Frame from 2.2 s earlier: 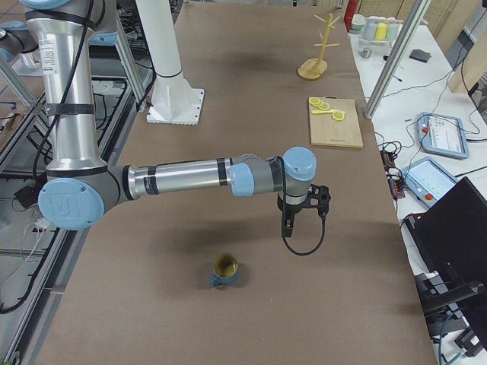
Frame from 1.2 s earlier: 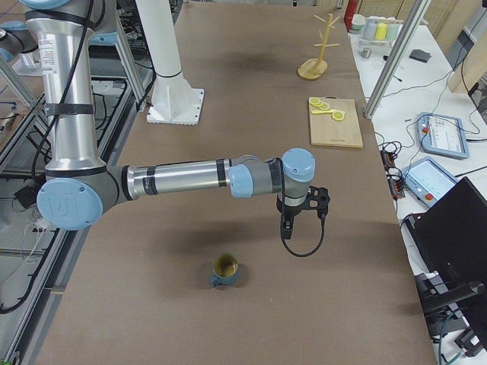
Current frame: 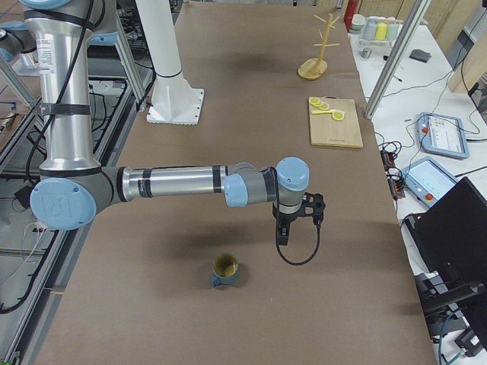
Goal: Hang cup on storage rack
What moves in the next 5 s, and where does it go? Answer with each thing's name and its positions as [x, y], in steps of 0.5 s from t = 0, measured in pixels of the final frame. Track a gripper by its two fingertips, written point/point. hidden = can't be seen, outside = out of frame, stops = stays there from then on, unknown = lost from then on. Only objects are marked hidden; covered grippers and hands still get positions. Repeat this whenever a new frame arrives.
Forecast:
blue mug with yellow interior: [224, 271] [224, 271] [224, 271] [224, 271] [224, 271] [224, 271] [240, 244] [260, 207] [281, 171] [283, 126] [283, 104]
robot's right gripper: [283, 216]/[282, 240] [266, 228]/[267, 255] [239, 240]/[238, 267] [231, 254]/[230, 282] [227, 259]/[225, 286] [227, 264]/[226, 285] [236, 268]/[236, 269] [259, 240]/[259, 242] [281, 176]/[280, 177] [285, 123]/[285, 123] [275, 100]/[274, 101]

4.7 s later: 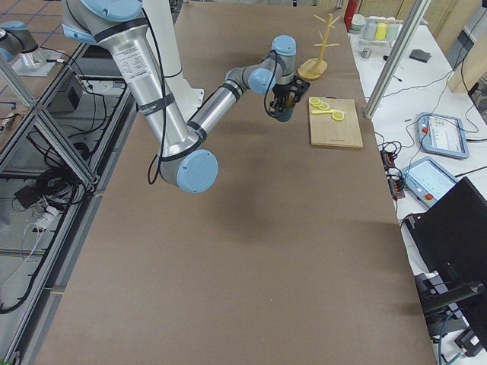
blue mug with yellow interior: [284, 109] [283, 102] [281, 95] [276, 94] [272, 95] [268, 98] stops
robot's left gripper: outside/[294, 4] outside/[293, 4] outside/[293, 4] outside/[293, 4] outside/[293, 4] outside/[292, 4] outside/[292, 4] outside/[294, 2] outside [280, 4]/[280, 8] [278, 22]/[273, 25]
robot's right gripper: [281, 111]/[280, 112] [275, 97]/[274, 97] [275, 94]/[274, 94] [269, 92]/[268, 92] [264, 92]/[264, 92] [262, 94]/[262, 94] [263, 92]/[254, 94] [265, 80]/[248, 86] [274, 85]/[257, 93] [285, 102]/[269, 112] [291, 120]/[278, 131]

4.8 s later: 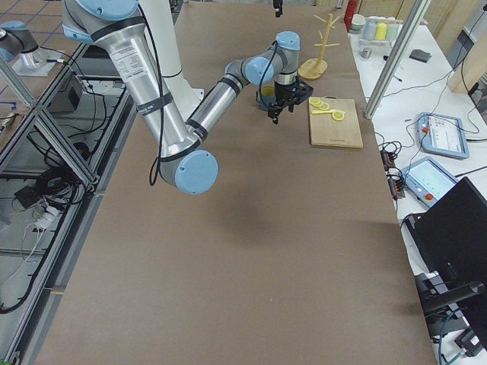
robot's left gripper: [280, 14]/[277, 16] [271, 40]/[265, 44] [256, 63]/[249, 71] [252, 75]/[245, 84] [253, 81]/[247, 89] [256, 86]/[250, 95] [257, 87]/[252, 96] [258, 91]/[254, 97] [258, 93]/[256, 97] [260, 93]/[259, 95] [268, 79]/[267, 80]
robot's right gripper: [290, 113]/[276, 124] [293, 131]/[282, 143] [294, 135]/[284, 149] stops

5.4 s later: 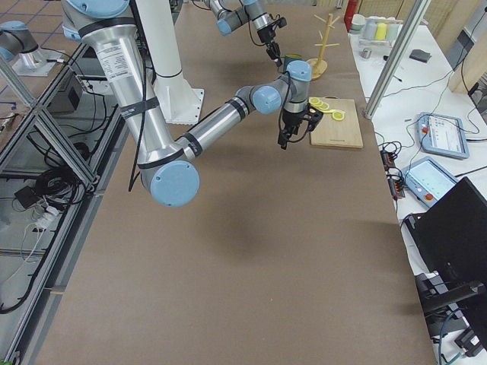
blue mug with yellow interior: [292, 66] [304, 53] [315, 40] [324, 33] [329, 31] [335, 28] [336, 29] [337, 30] [336, 30] [334, 30] [332, 30]
robot's left gripper: [281, 63]/[280, 64] [292, 50]/[292, 50] [304, 42]/[305, 41] [314, 28]/[315, 26] [317, 27]/[319, 24] [324, 28]/[326, 25] [327, 30]/[329, 27] [328, 30]/[330, 27] [328, 29]/[330, 26] [326, 28]/[328, 25] [325, 28]/[327, 25]
robot's right gripper: [294, 134]/[284, 148] [292, 132]/[282, 145] [292, 131]/[281, 144] [292, 129]/[281, 142] [292, 127]/[282, 140] [291, 126]/[281, 139] [291, 126]/[280, 139] stops

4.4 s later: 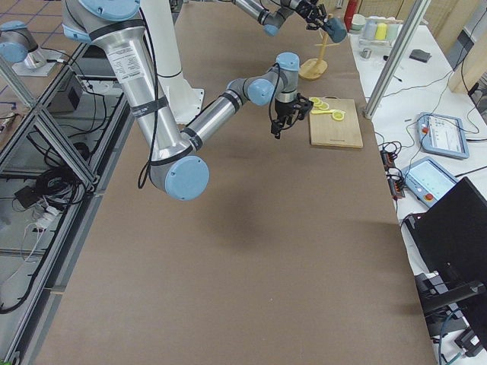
robot's left gripper: [327, 28]/[329, 25] [325, 28]/[327, 25] [323, 28]/[325, 25] [322, 27]/[324, 23] [322, 23]/[325, 19] [324, 23]/[326, 20] [324, 24]/[326, 20] [318, 29]/[328, 14] [318, 27]/[328, 10] [317, 3]/outside outside

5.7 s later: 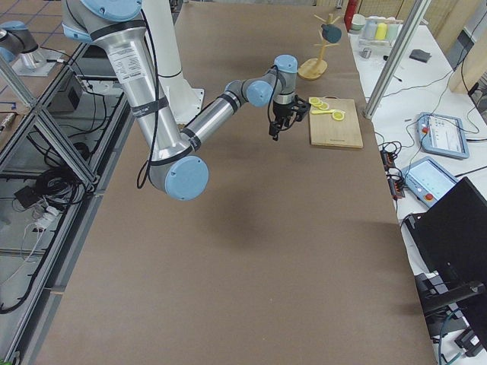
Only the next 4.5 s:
robot's right gripper: [286, 127]/[276, 140] [289, 128]/[278, 141] [293, 128]/[282, 141] [297, 129]/[286, 142] [299, 143]/[291, 158] [296, 171]/[291, 189] [298, 200]/[296, 224] [291, 217]/[289, 242] [289, 221]/[286, 246] [288, 222]/[285, 247]

